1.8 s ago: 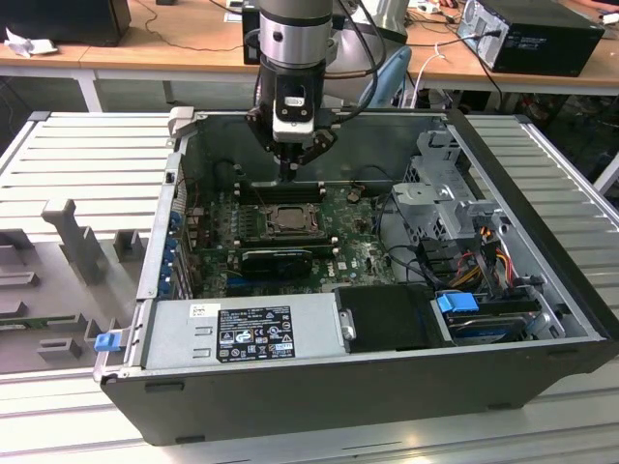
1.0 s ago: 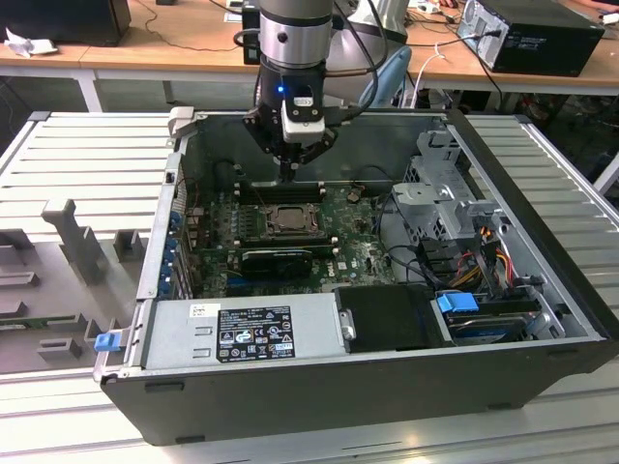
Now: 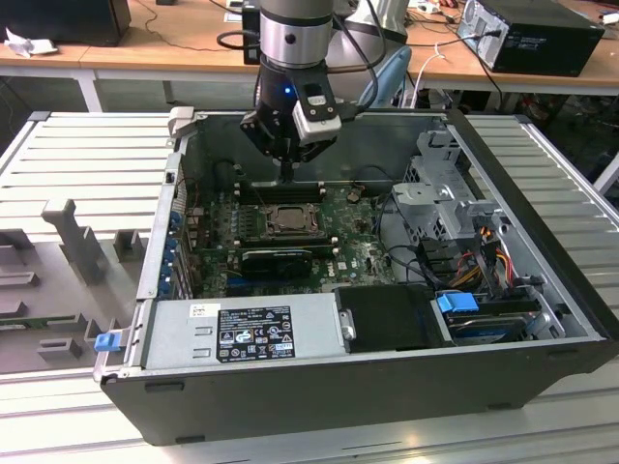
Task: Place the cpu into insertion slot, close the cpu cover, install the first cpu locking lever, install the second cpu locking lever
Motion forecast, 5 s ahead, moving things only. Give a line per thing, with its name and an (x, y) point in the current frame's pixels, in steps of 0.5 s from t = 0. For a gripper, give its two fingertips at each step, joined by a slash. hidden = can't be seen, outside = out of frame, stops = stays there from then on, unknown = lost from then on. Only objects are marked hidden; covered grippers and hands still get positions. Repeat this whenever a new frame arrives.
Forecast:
gripper: (287, 182)/(287, 182) (287, 182)/(286, 182) (286, 182)/(286, 182) (286, 182)/(286, 182) (286, 182)/(286, 182) (277, 183)/(276, 183) (271, 186)/(271, 186) (253, 189)/(252, 189) (241, 191)/(240, 191) (239, 188)/(238, 188) (240, 185)/(239, 185)

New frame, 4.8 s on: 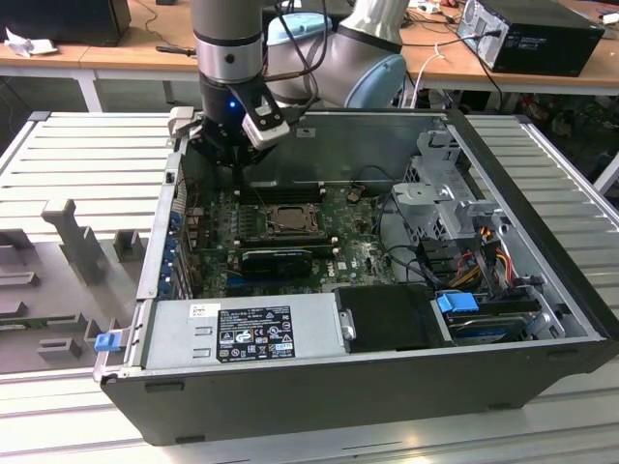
metal cpu locking lever: (258, 195) (259, 195) (260, 195) (261, 195) (261, 194) (262, 194) (263, 194) (264, 194) (265, 193) (267, 193) (277, 195)
gripper: (239, 186)/(238, 186) (244, 185)/(243, 185) (246, 185)/(246, 185) (249, 185)/(248, 185) (251, 185)/(251, 185) (253, 185)/(253, 185) (255, 185)/(255, 185) (258, 185)/(257, 185) (259, 185)/(259, 185) (264, 185)/(264, 185) (275, 185)/(275, 185)

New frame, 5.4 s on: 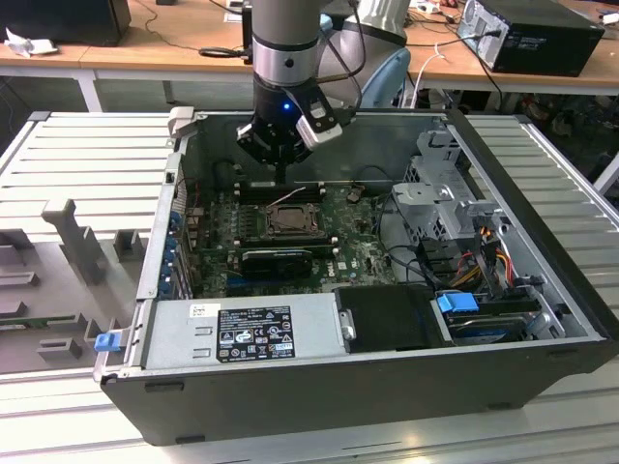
gripper: (280, 183)/(280, 183) (280, 182)/(280, 182) (281, 188)/(281, 188) (284, 192)/(284, 192) (288, 193)/(287, 193) (288, 193)/(288, 193) (289, 193)/(289, 193) (292, 193)/(291, 193) (295, 193)/(294, 193) stops

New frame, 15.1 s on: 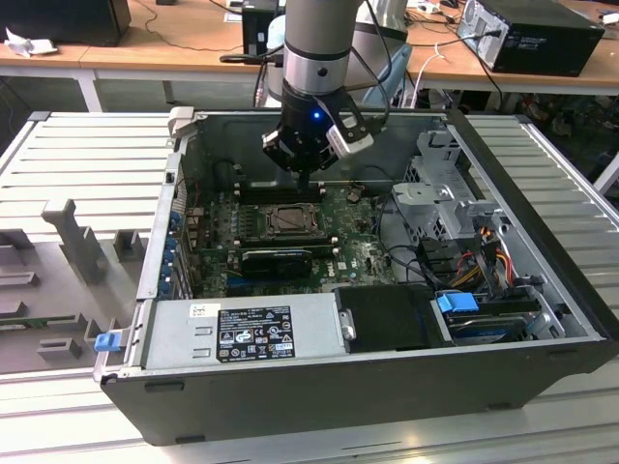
gripper: (303, 189)/(302, 190) (303, 192)/(303, 192) (303, 191)/(303, 191) (304, 196)/(304, 196) (305, 199)/(304, 199) (305, 202)/(305, 202) (306, 206)/(305, 206) (306, 208)/(305, 208) (305, 209)/(305, 209) (305, 220)/(305, 220) (295, 224)/(294, 224)

